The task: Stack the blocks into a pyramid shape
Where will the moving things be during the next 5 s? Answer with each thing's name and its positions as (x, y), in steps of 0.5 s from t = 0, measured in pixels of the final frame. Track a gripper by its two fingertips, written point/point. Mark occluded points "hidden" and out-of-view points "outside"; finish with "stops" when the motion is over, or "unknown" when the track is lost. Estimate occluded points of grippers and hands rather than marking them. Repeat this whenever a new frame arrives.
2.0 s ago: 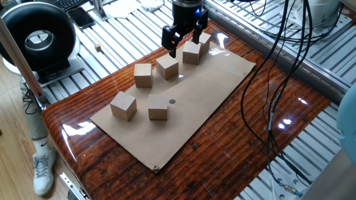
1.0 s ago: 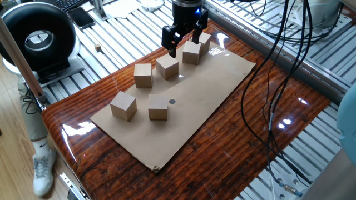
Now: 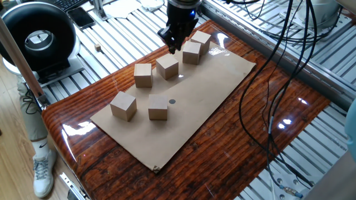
gripper: (174, 50)/(174, 50) (180, 48)/(180, 48) (183, 43)/(184, 43) (193, 42)/(193, 42) (193, 44)/(194, 43) (185, 55)/(185, 55) (194, 51)/(195, 51) (206, 52)/(206, 52) (202, 53)/(202, 52) (195, 52)/(195, 52) (190, 53)/(190, 52)

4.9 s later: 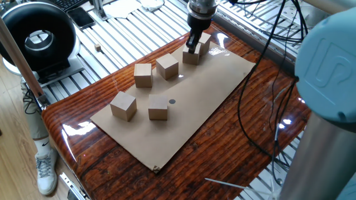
gripper: (191, 52)/(191, 52) (189, 55)/(189, 55) (190, 57)/(190, 57) (188, 56)/(188, 56) (187, 53)/(188, 53) (186, 55)/(186, 55) (195, 48)/(195, 48) (201, 35)/(201, 35) (203, 24)/(203, 24) stops

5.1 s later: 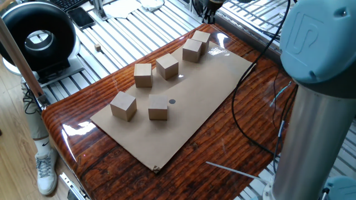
wooden cube block: (201, 42) (201, 42) (201, 42) (201, 42) (201, 42) (201, 43) (200, 44) (196, 45) stops
wooden cube block: (192, 51) (192, 51) (192, 51) (192, 51) (192, 51) (190, 52) (189, 52) (186, 54) stops
gripper: (205, 26)/(205, 26) (213, 31)/(213, 31) (210, 29)/(210, 29) (206, 33)/(206, 32) (207, 38)/(207, 38) (210, 40)/(210, 40) (209, 40)/(209, 40) (204, 38)/(204, 38) (207, 41)/(207, 41) (206, 42)/(206, 42) (205, 35)/(205, 35)

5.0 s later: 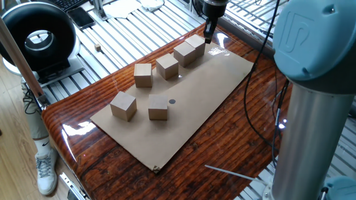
wooden cube block: (195, 47) (195, 47) (195, 47) (195, 47) (191, 50) (189, 51) stops
wooden cube block: (185, 54) (185, 54) (185, 54) (184, 55) (180, 57) (178, 59) stops
gripper: (204, 34)/(204, 34) (200, 35)/(200, 35) (199, 39)/(199, 38) (197, 41)/(197, 41) (195, 43)/(195, 43) (192, 44)/(192, 44) (196, 43)/(196, 43) (199, 44)/(199, 43) (189, 46)/(189, 46) stops

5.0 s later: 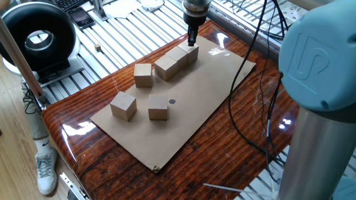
wooden cube block: (143, 76) (143, 76) (143, 76) (143, 76) (143, 76) (143, 76) (143, 76) (143, 76) (143, 76) (153, 61) (162, 46)
gripper: (191, 45)/(191, 45) (185, 48)/(185, 45) (164, 59)/(168, 42) (149, 67)/(153, 50) (142, 74)/(144, 56) (139, 77)/(140, 58) (140, 78)/(140, 60) (144, 80)/(146, 65) (144, 79)/(146, 72) (145, 71)/(146, 69) (154, 55)/(155, 53)

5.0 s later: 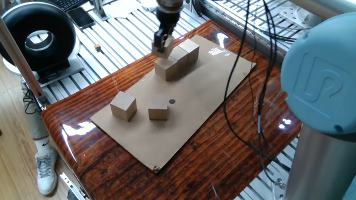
wooden cube block: (162, 46) (175, 43) (175, 43) (175, 43) (181, 43) (182, 43) (182, 43) (182, 43) (182, 43) (180, 44) (180, 44)
gripper: (164, 47)/(164, 47) (176, 44)/(176, 44) (182, 40)/(182, 40) (181, 41)/(181, 41) (183, 44)/(184, 43) (179, 48)/(189, 41) (177, 49)/(190, 39) (176, 49)/(191, 38) stops

